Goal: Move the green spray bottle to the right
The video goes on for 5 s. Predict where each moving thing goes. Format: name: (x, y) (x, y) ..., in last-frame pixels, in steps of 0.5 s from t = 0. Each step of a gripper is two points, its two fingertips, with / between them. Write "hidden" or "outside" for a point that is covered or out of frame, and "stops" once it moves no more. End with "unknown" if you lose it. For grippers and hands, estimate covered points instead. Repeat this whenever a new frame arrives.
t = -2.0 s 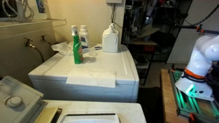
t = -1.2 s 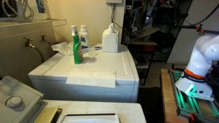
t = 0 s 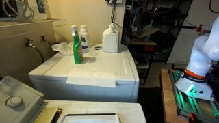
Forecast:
gripper: (113, 3)/(107, 2) (119, 5)/(111, 6) (120, 14)/(109, 19) (121, 16)/(108, 21) (117, 20)/(101, 24) (110, 19)/(93, 21) (86, 19)/(71, 13) (85, 29)/(73, 24) (84, 30)/(72, 26) (82, 34)/(74, 31) (83, 33)/(73, 29)

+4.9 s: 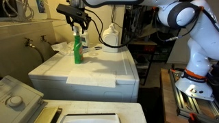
green spray bottle: (78, 47) (78, 47) (80, 46) (84, 38) (101, 35) (113, 41) (102, 40) (96, 37) (95, 36) (96, 37) (101, 39)
gripper: (83, 33)/(74, 30) (82, 33)/(74, 30) (83, 31)/(78, 30) (84, 21)/(78, 20) (104, 18)/(99, 18) (116, 23)/(110, 24) (106, 23)/(101, 23) (99, 22)/(94, 21) (100, 23)/(96, 22) (99, 22)/(96, 22) (104, 22)/(102, 22)

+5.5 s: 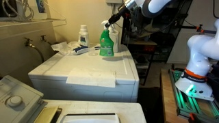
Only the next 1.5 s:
gripper: (107, 26)/(106, 26) (109, 30)/(108, 31) (111, 30)/(110, 31) (115, 18)/(112, 18)

